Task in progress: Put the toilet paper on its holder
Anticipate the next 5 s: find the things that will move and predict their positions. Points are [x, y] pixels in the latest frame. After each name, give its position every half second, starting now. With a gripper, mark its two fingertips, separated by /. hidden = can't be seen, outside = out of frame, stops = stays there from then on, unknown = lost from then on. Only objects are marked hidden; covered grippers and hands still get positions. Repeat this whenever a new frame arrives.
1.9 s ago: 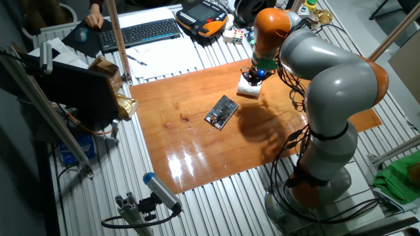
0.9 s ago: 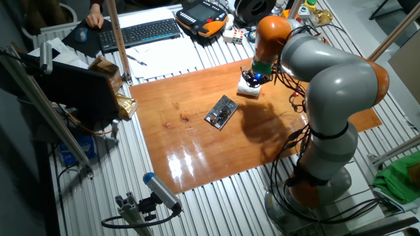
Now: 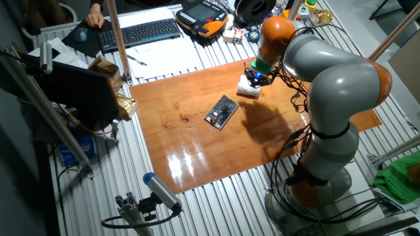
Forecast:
robot gripper: [257, 88]/[249, 79] [256, 88]/[250, 79] [256, 87]/[252, 78] [256, 87]/[254, 77] stops

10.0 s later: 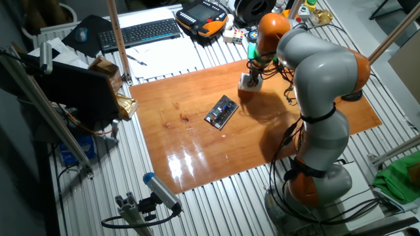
white toilet paper roll: [250, 83] [249, 82] [243, 86] [240, 89] [236, 91] [234, 93] [232, 94] [231, 94] [230, 94] [229, 96] [228, 98]
robot gripper: [251, 87]/[253, 78] [249, 87]/[251, 77] [245, 90]/[244, 82] [242, 93]/[239, 84] [241, 94]/[235, 86] [240, 95]/[232, 88] [239, 95]/[229, 89] [238, 95]/[228, 89] [237, 95]/[227, 89] [236, 96]/[226, 90] [235, 98]/[225, 92]

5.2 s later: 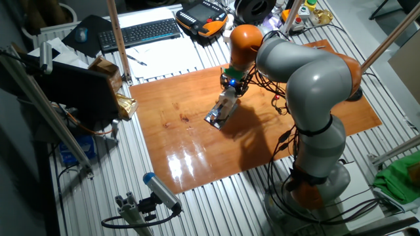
white toilet paper roll: [228, 99] [226, 101] [224, 102] [223, 103] [223, 103] [223, 103] [223, 104] [223, 104] [223, 105] [222, 107] [221, 109]
robot gripper: [234, 99]/[224, 93] [233, 101]/[222, 95] [231, 102]/[221, 96] [230, 103]/[220, 97] [230, 103]/[219, 97] [230, 103]/[220, 97] [230, 104]/[220, 98] [230, 104]/[220, 98] [230, 105]/[220, 99] [229, 107]/[218, 101] [228, 109]/[218, 103]

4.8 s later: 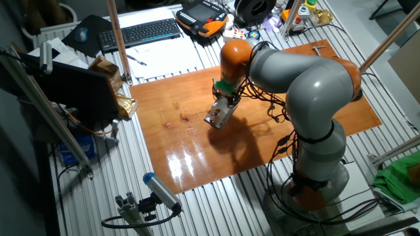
robot gripper: [228, 108]/[218, 102] [228, 110]/[217, 104] [227, 111]/[217, 105] [227, 112]/[217, 106] [230, 111]/[214, 102] [231, 109]/[214, 100] [231, 108]/[214, 98] [232, 106]/[215, 96] [239, 102]/[223, 93] [247, 97]/[233, 89] [254, 92]/[241, 86]

